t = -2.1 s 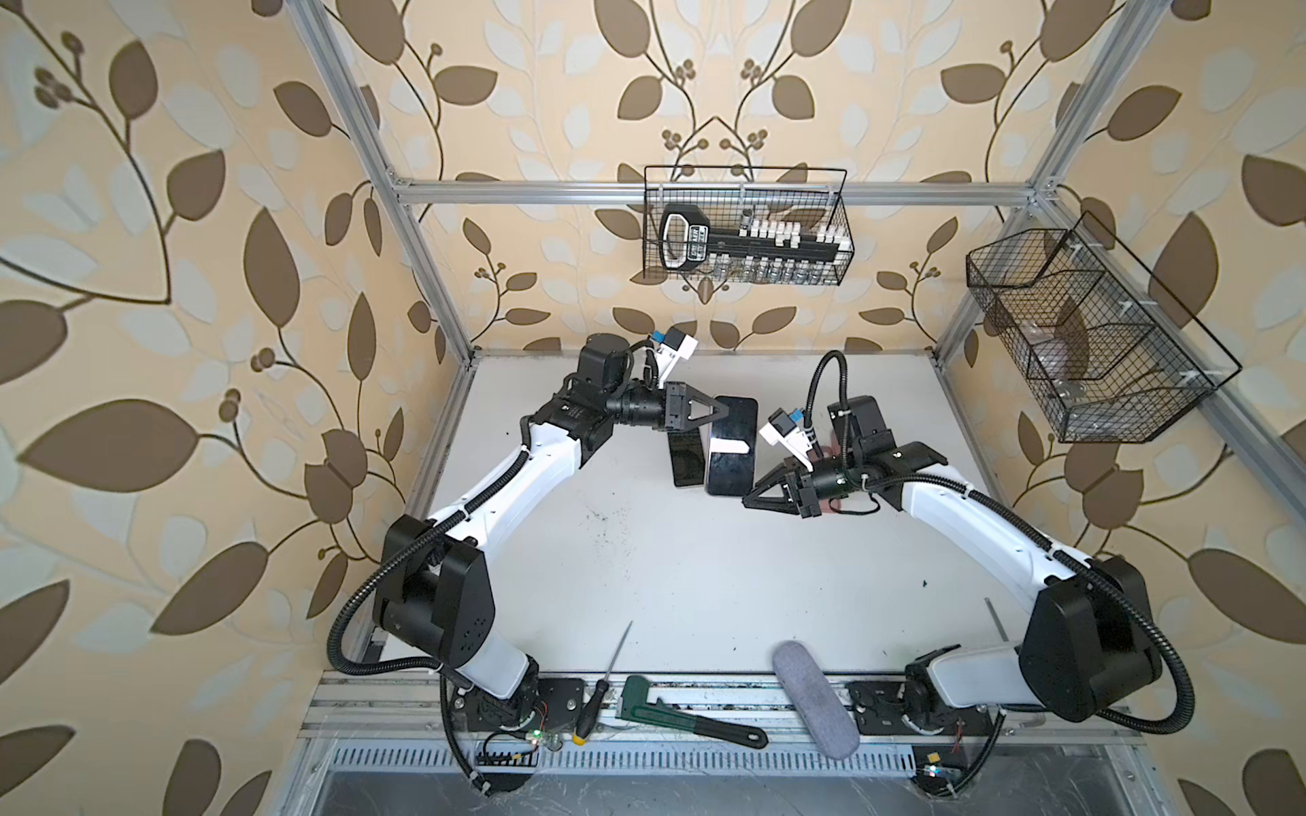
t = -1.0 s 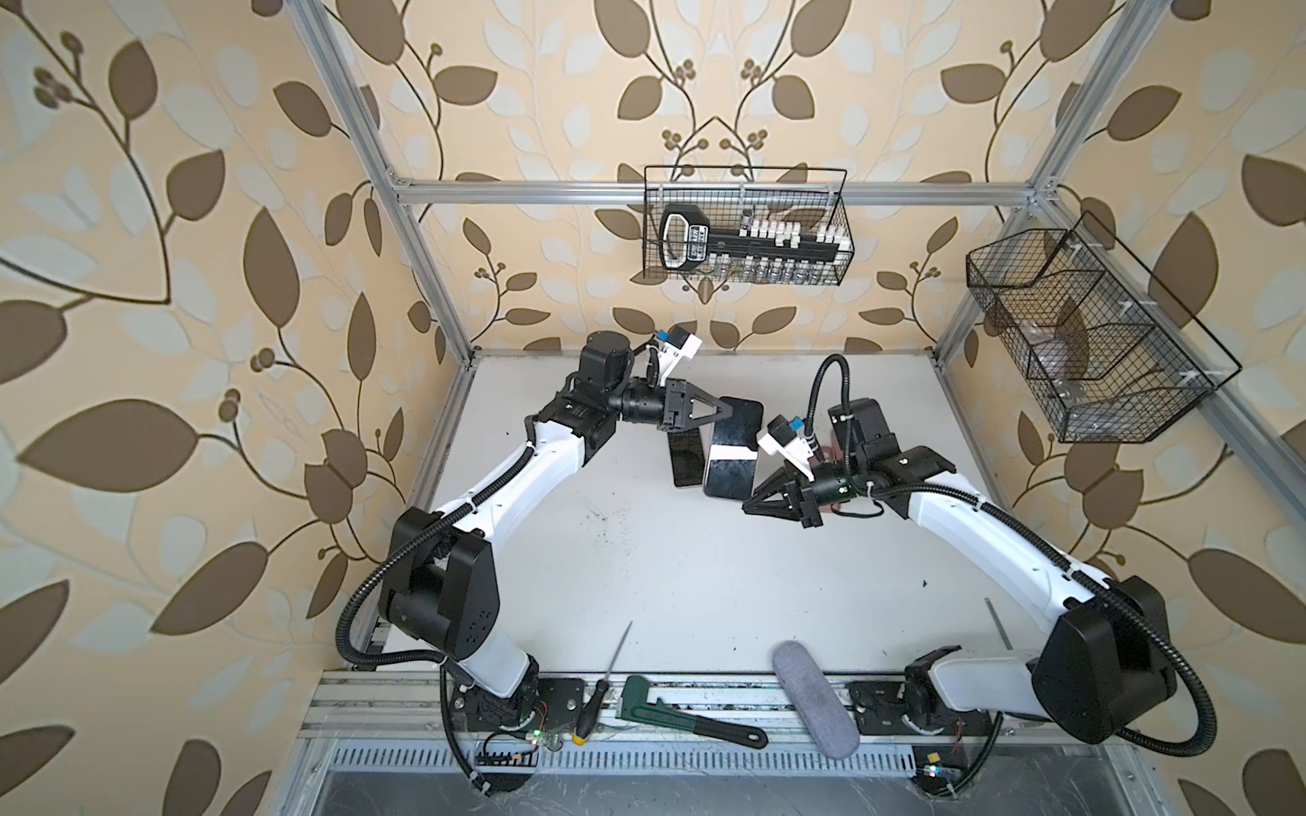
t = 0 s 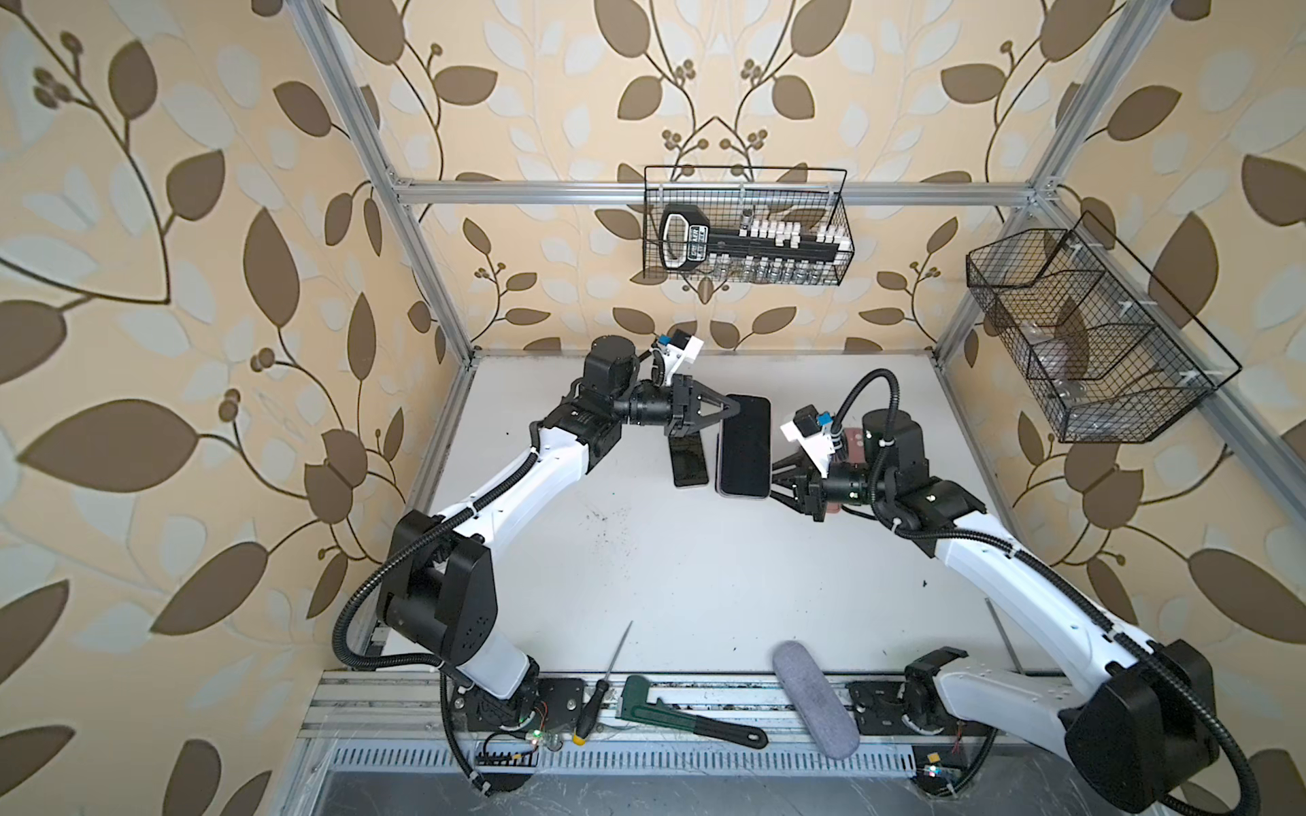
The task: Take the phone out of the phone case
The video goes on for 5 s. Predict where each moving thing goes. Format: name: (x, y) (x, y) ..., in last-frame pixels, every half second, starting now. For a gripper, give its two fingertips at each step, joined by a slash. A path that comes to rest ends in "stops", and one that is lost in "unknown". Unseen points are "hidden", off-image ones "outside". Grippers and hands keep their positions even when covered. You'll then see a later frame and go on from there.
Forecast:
black smartphone: (745, 447) (737, 426) (713, 419) (704, 417) (705, 417) (706, 418) (706, 418) (706, 418) (709, 418) (715, 415) (735, 418)
pink phone case: (743, 447) (735, 428) (713, 421) (704, 419) (705, 419) (706, 420) (706, 420) (706, 420) (709, 420) (715, 417) (735, 422)
left gripper: (741, 406)/(739, 412) (720, 390)/(718, 398) (690, 391)/(688, 399) (678, 392)/(676, 400) (679, 392)/(677, 400) (680, 392)/(678, 400) (680, 392)/(678, 400) (680, 392)/(678, 400) (683, 392)/(681, 400) (687, 390)/(685, 398) (708, 392)/(706, 400)
right gripper: (763, 471)/(759, 486) (796, 451)/(769, 479) (778, 465)/(769, 476) (767, 467)/(763, 472) (760, 460)/(756, 465) (753, 453)/(749, 459) (753, 453)/(749, 459) (753, 451)/(749, 457) (755, 447)/(751, 455) (757, 443)/(753, 452) (763, 428)/(765, 449)

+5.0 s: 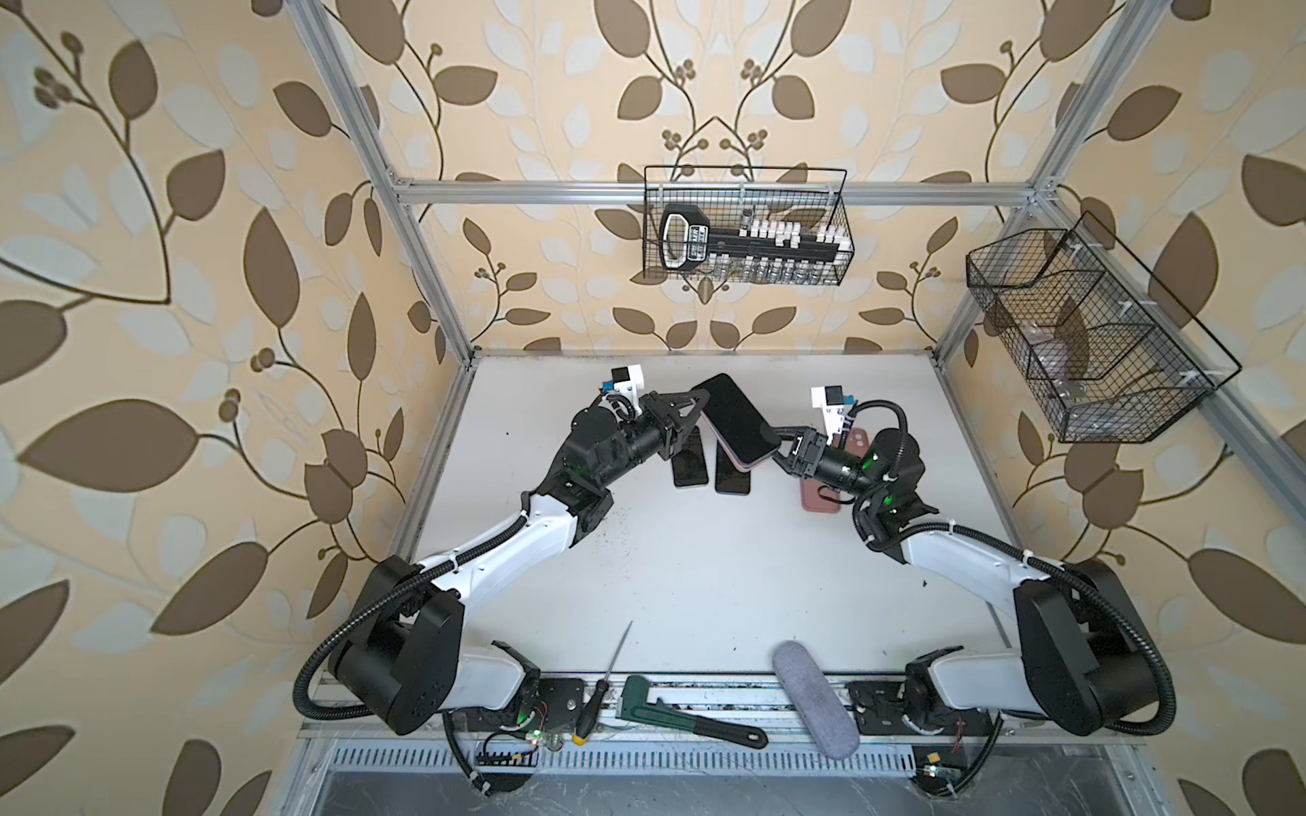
left gripper: (708, 392)/(706, 400) (716, 386)/(714, 396) (724, 386)/(720, 396) (729, 383)/(720, 397) (727, 380)/(711, 409) (708, 381)/(693, 430) (725, 412)/(722, 467) (739, 414)/(732, 470) (743, 412)/(733, 466) (740, 415)/(731, 460) (733, 425)/(728, 447)
right gripper: (763, 428)/(765, 449) (773, 426)/(769, 453) (782, 432)/(771, 457) (784, 432)/(774, 452) (782, 431)/(776, 446) (778, 429)/(776, 440) (758, 435)/(754, 445) (751, 441)/(747, 450) (754, 443)/(748, 451) (753, 445)/(749, 453) (747, 451)/(743, 459)

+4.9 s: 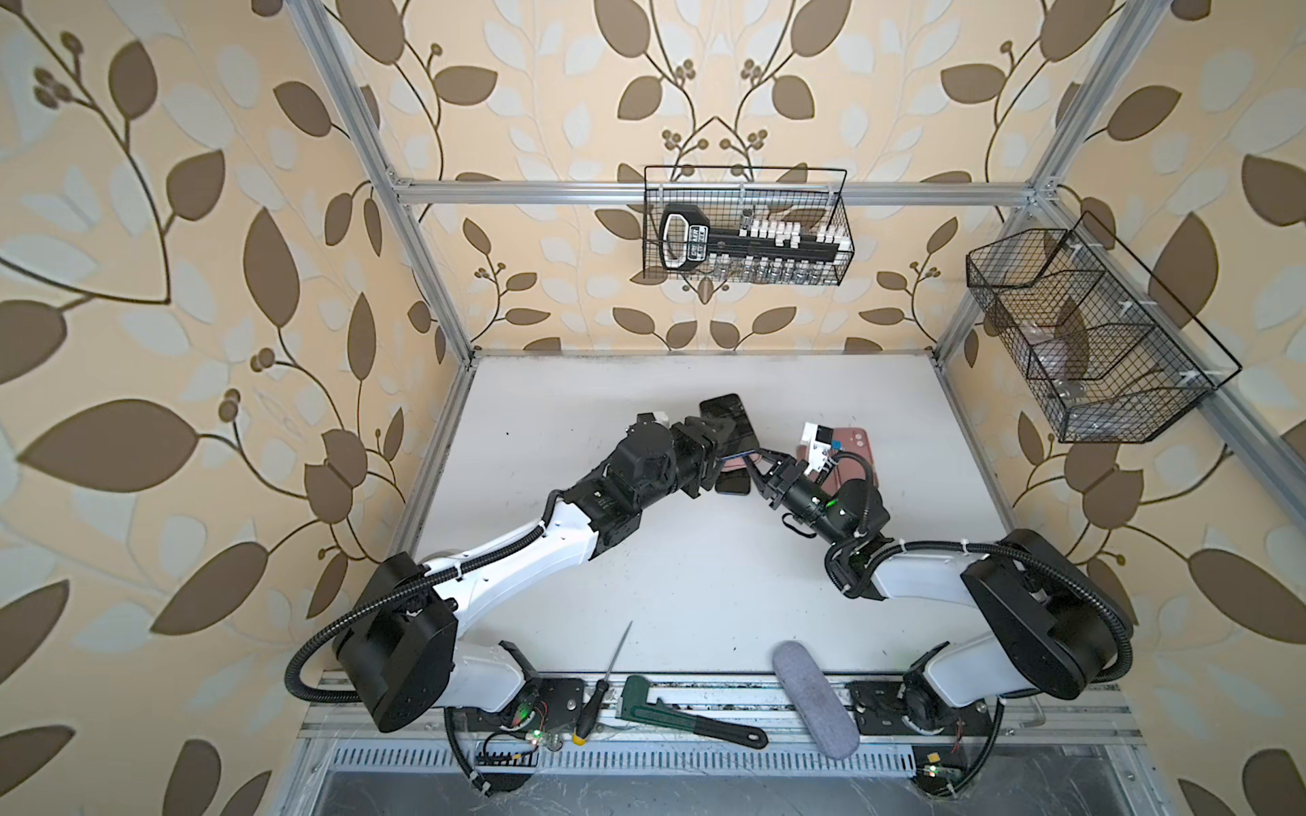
black smartphone: (728, 424) (731, 424) (737, 418) (716, 410) (684, 401) (659, 398) (647, 403) (635, 407) (626, 426) (632, 444) (635, 449)
pink phone case: (728, 435) (731, 437) (734, 437) (748, 444) (766, 454) (777, 466) (774, 475) stops
left gripper: (733, 422)/(728, 447) (733, 432)/(728, 447) (739, 426)/(735, 439) (718, 419)/(715, 432) (688, 413)/(685, 425) (662, 409)/(660, 422) (647, 415)/(645, 426) (633, 419)/(631, 430) (626, 437)/(624, 447) (630, 454)/(628, 463) (632, 461)/(630, 469)
right gripper: (747, 451)/(743, 459) (747, 451)/(743, 459) (745, 448)/(743, 456) (757, 455)/(755, 463) (773, 467)/(771, 474) (783, 479)/(781, 485) (778, 482)/(776, 488) (784, 479)/(780, 487) (799, 475)/(795, 486) (814, 470)/(810, 482) (821, 474)/(816, 487)

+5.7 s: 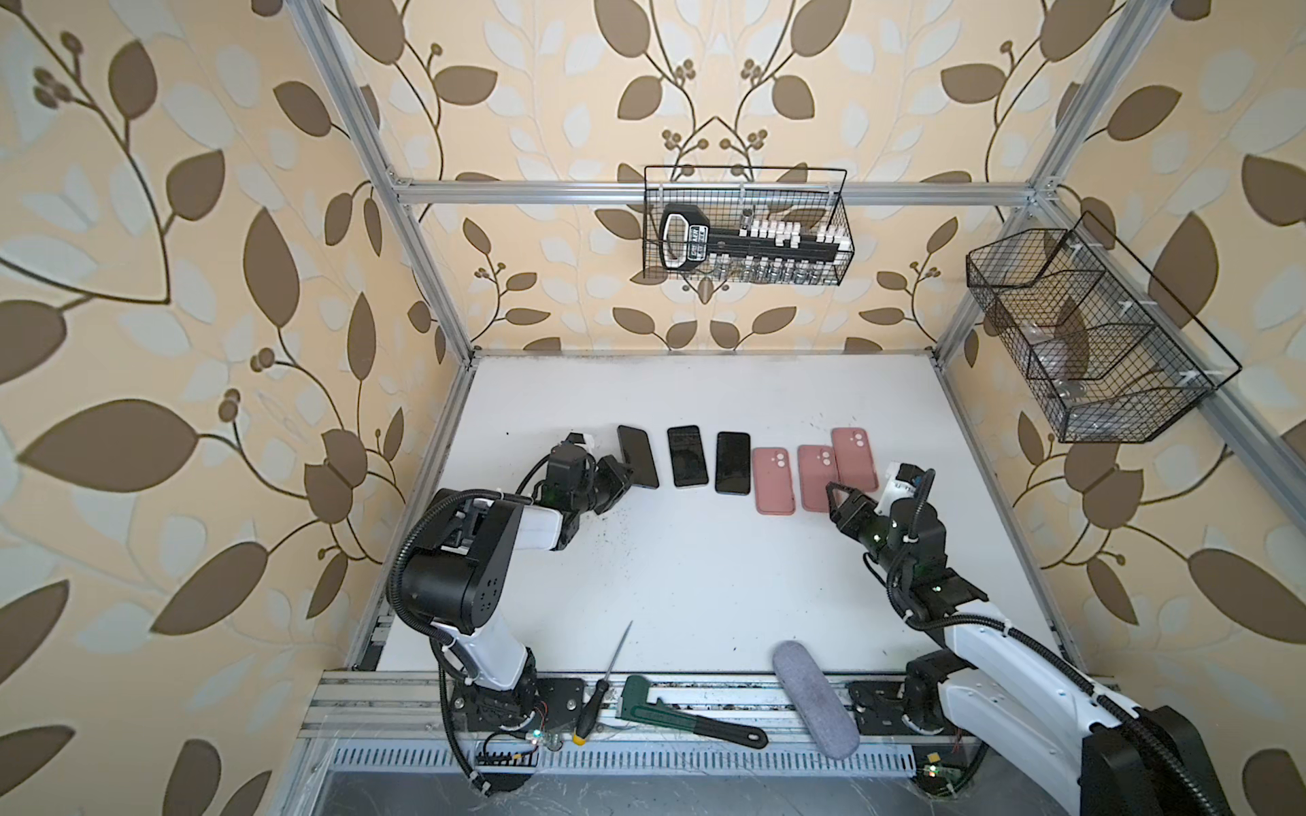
left gripper: (635, 471)/(633, 479) (639, 471)/(633, 483) (642, 471)/(632, 486) (635, 469)/(630, 486) (608, 433)/(624, 458) (572, 420)/(587, 425) (555, 426)/(566, 431) (539, 441)/(548, 444) (531, 464)/(539, 464) (545, 468)/(553, 468) (565, 469)/(573, 469)
right gripper: (830, 481)/(826, 494) (830, 484)/(826, 495) (830, 486)/(826, 496) (831, 485)/(827, 495) (833, 478)/(829, 488) (835, 431)/(831, 441) (839, 422)/(833, 430) (856, 423)/(850, 432) (883, 440)/(876, 449) (862, 455)/(856, 463) (849, 471)/(843, 479)

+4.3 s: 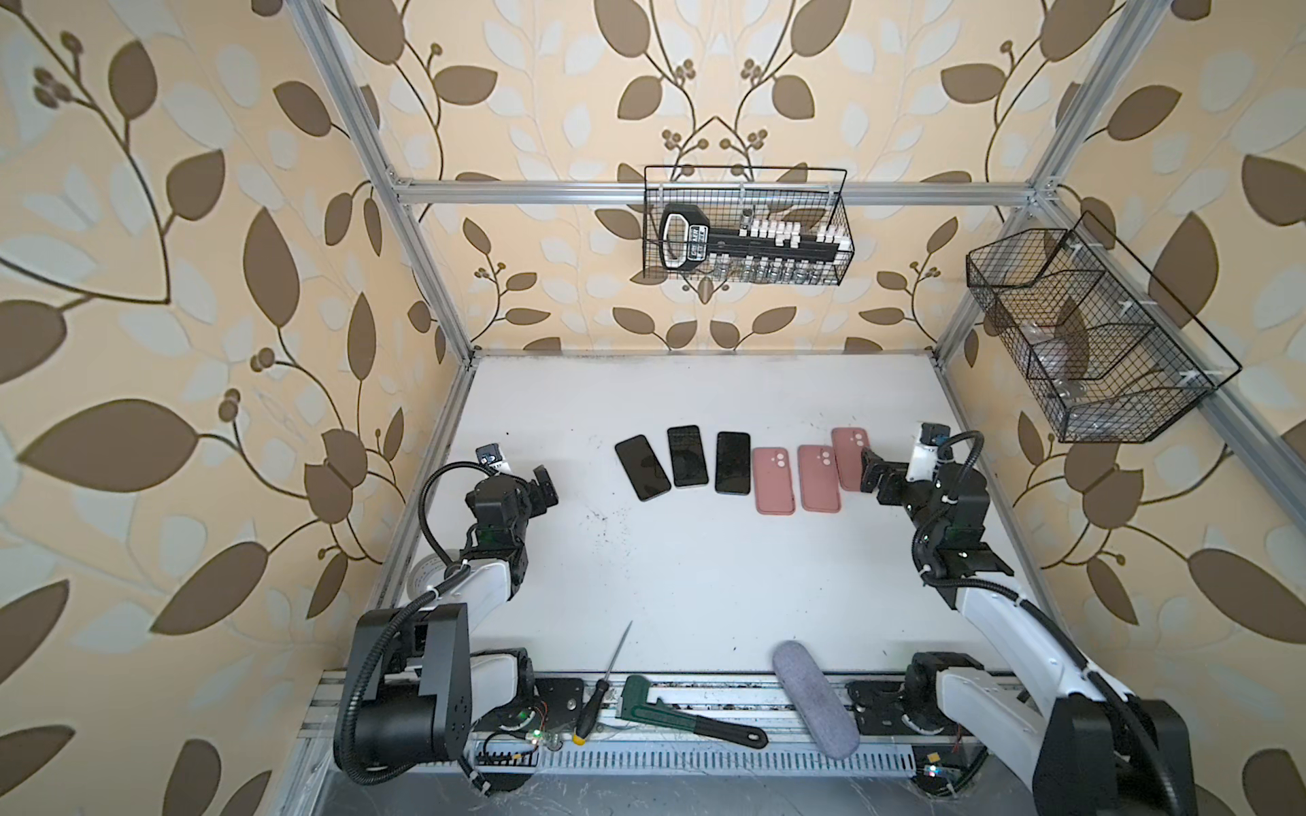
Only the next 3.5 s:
left gripper: (537, 467)/(545, 467) (557, 469)/(565, 469) stops
right gripper: (867, 449)/(861, 457) (854, 465)/(848, 473) stops

